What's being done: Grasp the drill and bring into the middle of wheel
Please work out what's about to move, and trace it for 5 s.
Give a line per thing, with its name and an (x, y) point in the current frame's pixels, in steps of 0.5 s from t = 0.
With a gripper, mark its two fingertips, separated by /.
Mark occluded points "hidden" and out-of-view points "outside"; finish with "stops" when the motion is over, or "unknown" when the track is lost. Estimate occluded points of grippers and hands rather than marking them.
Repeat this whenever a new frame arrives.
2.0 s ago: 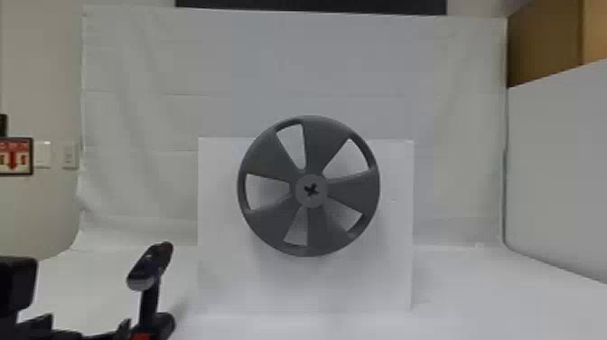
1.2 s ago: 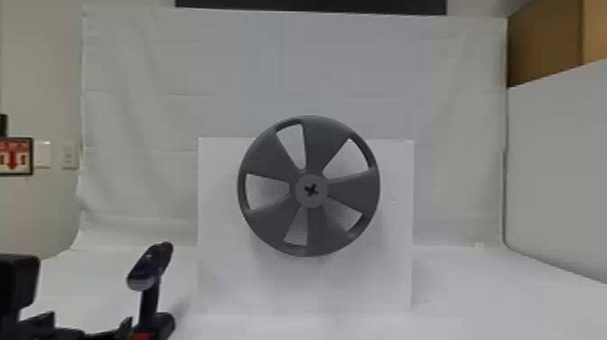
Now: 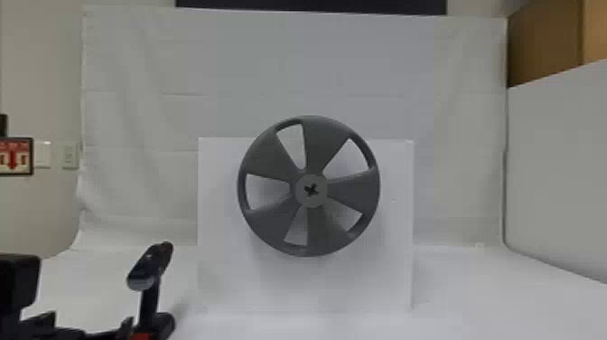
robot's left gripper: (62, 318)/(133, 323) (62, 319)/(133, 324) (73, 324)/(142, 330) (74, 329)/(143, 335) (92, 325)/(156, 330) (119, 315)/(178, 319) (130, 307)/(187, 309) (128, 304)/(183, 306) (125, 302)/(180, 303) (127, 298)/(181, 298) (127, 299)/(181, 298)

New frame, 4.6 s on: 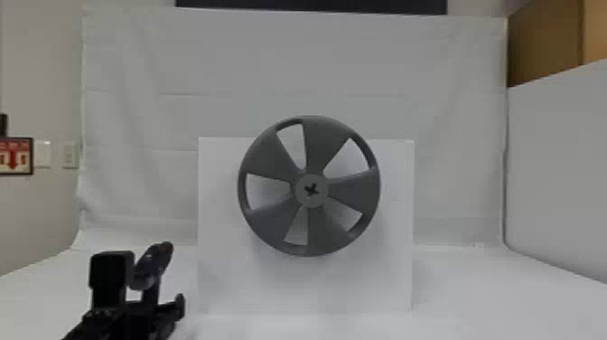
dark blue cordless drill: (151, 292) (151, 292) (151, 292) (154, 292) (154, 293) (146, 285) (138, 262) (167, 258) (196, 253) (227, 249) (258, 251)
robot's left gripper: (126, 298)/(181, 298) (128, 299)/(182, 299) (139, 298)/(175, 297) (152, 297)/(165, 296) (150, 303)/(163, 302) (142, 291)/(156, 290) (136, 267)/(151, 267) (142, 259)/(159, 260) (191, 264)/(209, 266) (222, 251)/(239, 255) (257, 253)/(274, 259)

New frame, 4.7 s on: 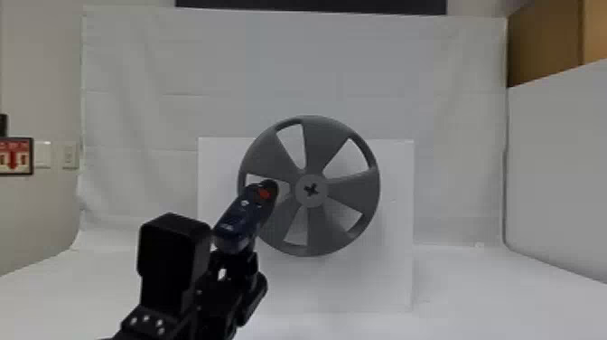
dark blue cordless drill: (242, 249) (268, 252) (283, 254) (285, 247) (288, 245) (292, 244) (292, 246) stops
robot's left gripper: (238, 252)/(255, 257) (263, 254)/(279, 259) (277, 254)/(292, 260) (283, 246)/(299, 251) (279, 244)/(294, 249) (287, 243)/(302, 248) (287, 247)/(302, 252) (281, 246)/(296, 250) stops

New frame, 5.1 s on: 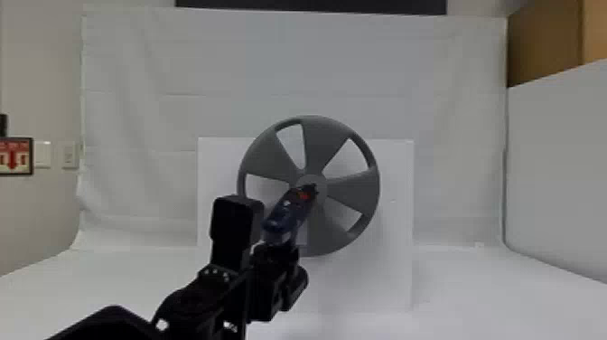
dark blue cordless drill: (287, 247) (285, 247) (267, 252) (239, 278) (226, 297) (224, 308) (224, 312) stops
robot's left gripper: (282, 247)/(297, 252) (282, 249)/(296, 253) (265, 249)/(279, 252) (234, 285)/(250, 286) (222, 304)/(237, 304) (220, 315)/(235, 315) (219, 317)/(235, 317) (211, 320)/(245, 320) (195, 328)/(256, 327) (200, 332)/(260, 334) (179, 336)/outside

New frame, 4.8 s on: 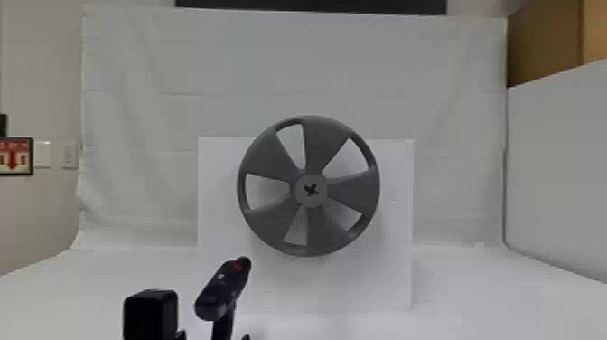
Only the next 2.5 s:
robot's left gripper: (191, 336)/outside (158, 331)/(211, 338) (103, 330)/(158, 335) (60, 337)/(122, 336) (62, 331)/(122, 330) (65, 329)/(125, 329)

